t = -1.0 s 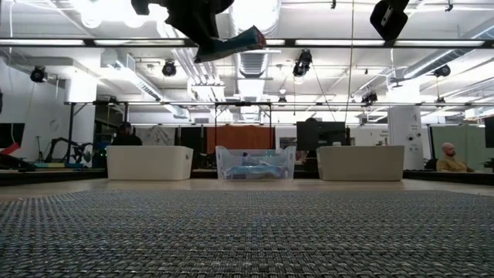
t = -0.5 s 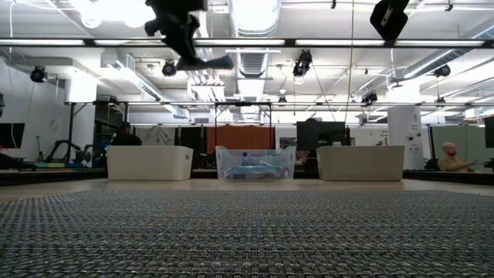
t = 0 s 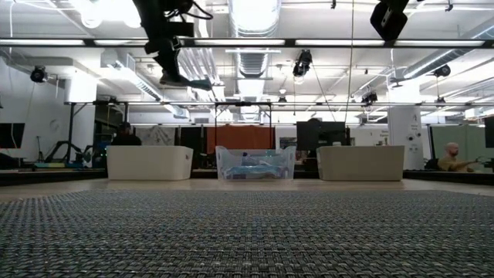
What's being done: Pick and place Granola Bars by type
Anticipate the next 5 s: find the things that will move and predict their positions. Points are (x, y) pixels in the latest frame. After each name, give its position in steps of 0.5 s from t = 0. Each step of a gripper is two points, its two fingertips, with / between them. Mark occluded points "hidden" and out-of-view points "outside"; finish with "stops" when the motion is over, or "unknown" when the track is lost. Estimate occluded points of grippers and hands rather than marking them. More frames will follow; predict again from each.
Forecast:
blue wrapped granola bar: (186, 83) (174, 94) (153, 135) (140, 141) hidden hidden hidden hidden hidden hidden hidden
robot's left gripper: (178, 79)/(177, 79) (167, 89)/(167, 89) (147, 129)/(146, 130) (143, 138)/(142, 139) (145, 135)/(144, 137) (186, 73)/(186, 73) outside outside outside (132, 45)/(132, 44) (126, 52)/(126, 52)
robot's right gripper: outside outside outside outside outside outside outside (343, 9)/(343, 9) (367, 11)/(367, 11) (364, 34)/(364, 34) (375, 52)/(375, 52)

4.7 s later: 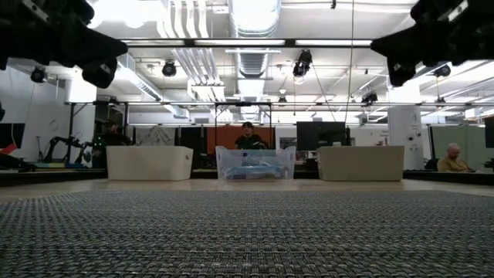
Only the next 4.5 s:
robot's left gripper: (128, 53)/(128, 52) (126, 51)/(125, 51) (109, 41)/(109, 41) (107, 61)/(107, 61) (110, 72)/(110, 71) stops
robot's right gripper: (369, 45)/(369, 45) (375, 55)/(375, 55) (384, 47)/(384, 47) (393, 42)/(393, 42) (392, 57)/(392, 57) (391, 79)/(391, 79) stops

